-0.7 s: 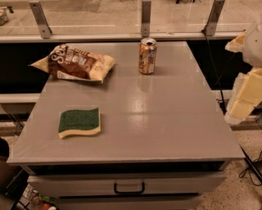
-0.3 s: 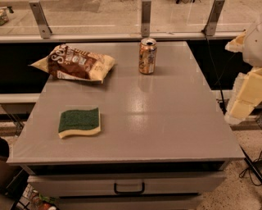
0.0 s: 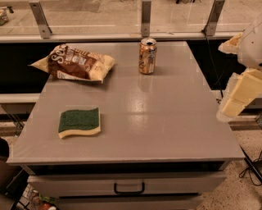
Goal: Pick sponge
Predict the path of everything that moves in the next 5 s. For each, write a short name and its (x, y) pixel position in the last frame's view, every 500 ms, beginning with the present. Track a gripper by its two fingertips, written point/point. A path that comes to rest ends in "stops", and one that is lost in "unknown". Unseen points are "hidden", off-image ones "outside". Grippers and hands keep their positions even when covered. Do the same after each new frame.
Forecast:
robot gripper: (221, 119)/(219, 48) (195, 115)/(193, 51) (164, 119)/(164, 58) (142, 124)/(143, 64) (135, 125)/(138, 66) (124, 127)/(130, 70) (109, 132)/(118, 76) (97, 138)/(107, 83) (88, 143)/(96, 88) (85, 144)/(91, 94) (81, 140)/(85, 103)

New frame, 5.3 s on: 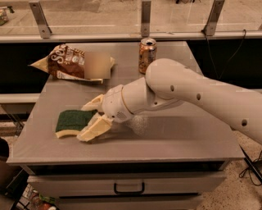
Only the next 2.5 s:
green and yellow sponge: (77, 123) (76, 123) (76, 122) (76, 116) (77, 105) (77, 97)
robot gripper: (79, 137)/(81, 109) (79, 135)/(81, 110) (79, 133)/(81, 108) (80, 128)/(81, 101) (82, 118)/(82, 89) (83, 112)/(82, 81)

